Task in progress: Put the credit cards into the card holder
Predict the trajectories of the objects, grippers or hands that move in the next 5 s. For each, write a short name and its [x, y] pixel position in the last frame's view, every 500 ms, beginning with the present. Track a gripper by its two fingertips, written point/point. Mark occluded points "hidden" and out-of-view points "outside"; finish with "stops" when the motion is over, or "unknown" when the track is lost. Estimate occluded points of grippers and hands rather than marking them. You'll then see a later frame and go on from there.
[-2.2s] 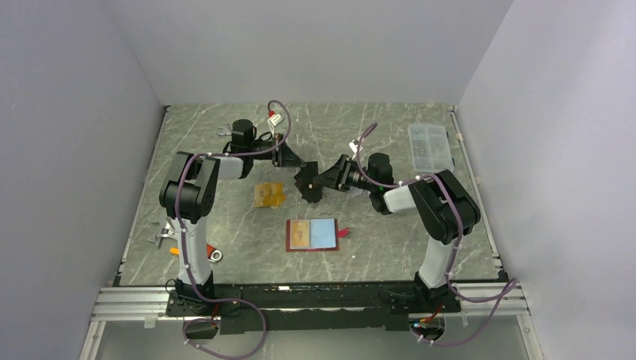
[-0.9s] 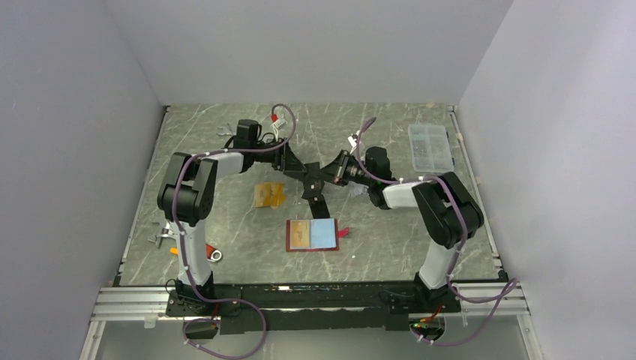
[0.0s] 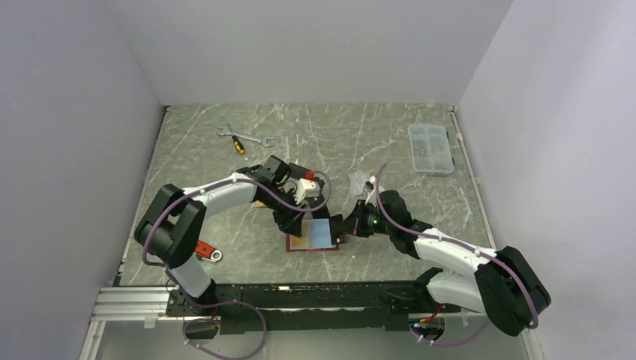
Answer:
robot's left gripper: [298, 225]/[301, 235] [290, 230]/[293, 240] [289, 230]/[292, 240] [289, 230]/[292, 240] [289, 231]/[291, 240] [289, 231]/[291, 239] [291, 228]/[292, 235] [287, 232]/[289, 238] stops

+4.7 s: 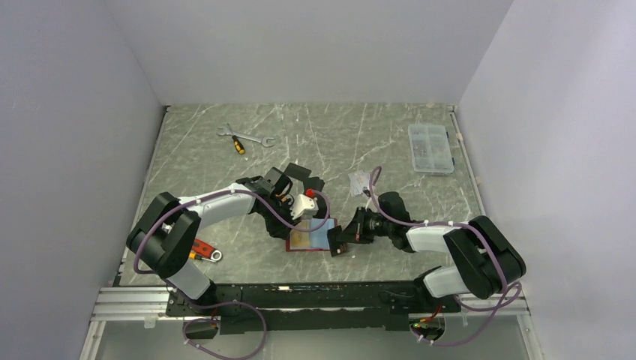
black credit card: [337, 241] [334, 237] [324, 234] [316, 231] [317, 232] [316, 234] hidden hidden hidden hidden hidden
robot's left gripper: [286, 234]/[287, 238] [286, 234]/[287, 238] [280, 225]/[281, 229] [289, 224]/[289, 228] [288, 233]/[288, 237] [287, 235]/[286, 238] [289, 239]/[289, 239] [295, 246]/[295, 246] stops
robot's right gripper: [337, 238]/[337, 238] [333, 235]/[333, 235] [318, 235]/[318, 235] [316, 226]/[316, 226] [318, 222]/[318, 222] [318, 227]/[318, 227] [318, 229]/[318, 229] [323, 232]/[323, 232] [322, 235]/[323, 235] stops

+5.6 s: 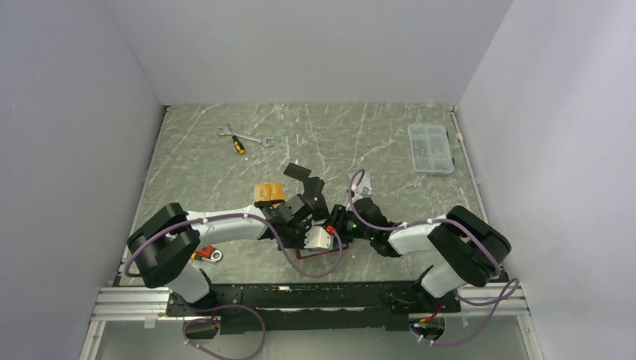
robot's left gripper: [295, 245]/[295, 245] [295, 245]/[295, 245] [295, 244]/[295, 244] [293, 242]/[293, 242] [289, 240]/[289, 242] [286, 189]/[292, 217] [283, 171]/[295, 188] [320, 170]/[335, 181] [326, 172]/[340, 181] [326, 172]/[337, 180] [335, 171]/[346, 182]
robot's right gripper: [315, 232]/[323, 235] [312, 234]/[321, 235] [306, 236]/[315, 236] [307, 240]/[315, 240] [313, 238]/[327, 237] [350, 179]/[370, 185] [371, 170]/[390, 183] [369, 169]/[388, 181] [360, 169]/[375, 179] [355, 177]/[368, 186] [364, 176]/[374, 184]

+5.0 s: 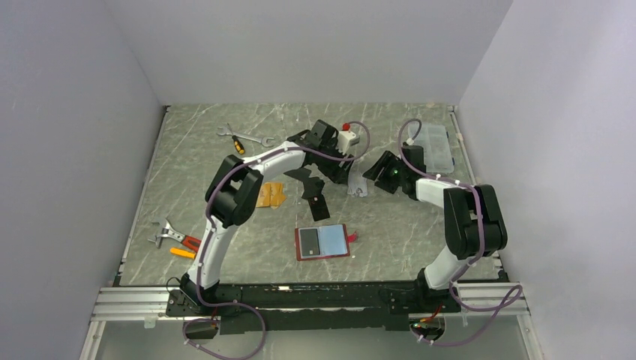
robot's left gripper: [335, 171]/[347, 182] [336, 171]/[347, 181] [336, 171]/[347, 182] [336, 171]/[347, 182] [337, 172]/[348, 183] [340, 173]/[350, 184] [344, 180]/[349, 185] [345, 182]/[348, 186] stops
robot's right gripper: [364, 175]/[375, 183] [363, 174]/[370, 180] [360, 177]/[367, 183] [359, 179]/[365, 184] [356, 181]/[361, 186] stops

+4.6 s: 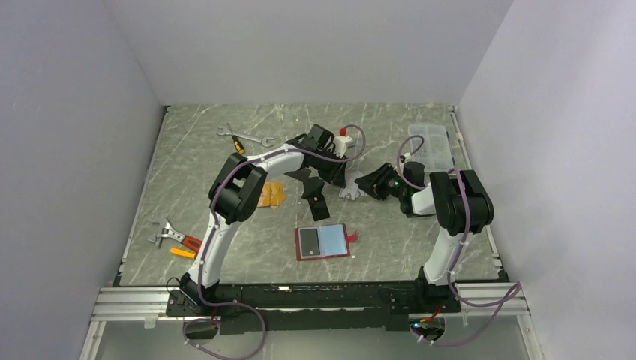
robot's left gripper: [343, 186]/[346, 188] [344, 187]/[347, 189] [347, 192]/[350, 194] [348, 192]/[350, 194] [347, 194]/[349, 196] [346, 194]/[349, 196] [347, 194]/[349, 196] [345, 193]/[347, 194] [345, 193]/[347, 194] [345, 193]/[347, 195] [329, 171]/[337, 174]
robot's right gripper: [355, 180]/[358, 185] [356, 182]/[357, 185] [349, 180]/[350, 184] [351, 180]/[356, 185] [348, 180]/[357, 183] [345, 184]/[356, 185] [347, 194]/[358, 193] [345, 189]/[356, 187] [347, 195]/[358, 193] stops

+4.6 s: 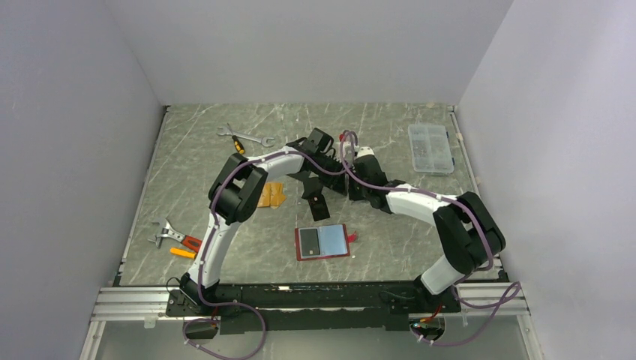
silver credit card: hidden hidden [357, 169] [355, 173] [355, 173] [356, 172] [356, 174] [357, 177] [354, 185] [357, 182] [353, 210]
robot's left gripper: [344, 192]/[346, 194] [322, 162]/[332, 165] [337, 180]/[346, 180] [350, 169]/[353, 167] [352, 168]/[353, 168] [351, 174]/[351, 174] [352, 176]/[352, 176] [351, 176]/[351, 176] [350, 176]/[351, 174] [350, 172]/[351, 171] [321, 191]/[325, 199]
robot's right gripper: [349, 191]/[350, 191] [356, 186]/[356, 186] [360, 168]/[360, 168] [358, 175]/[358, 175] [359, 175]/[359, 175] [360, 174]/[360, 174] [358, 168]/[360, 170] [358, 167]/[358, 167] [353, 175]/[353, 175] [359, 172]/[359, 172] [343, 207]/[343, 207]

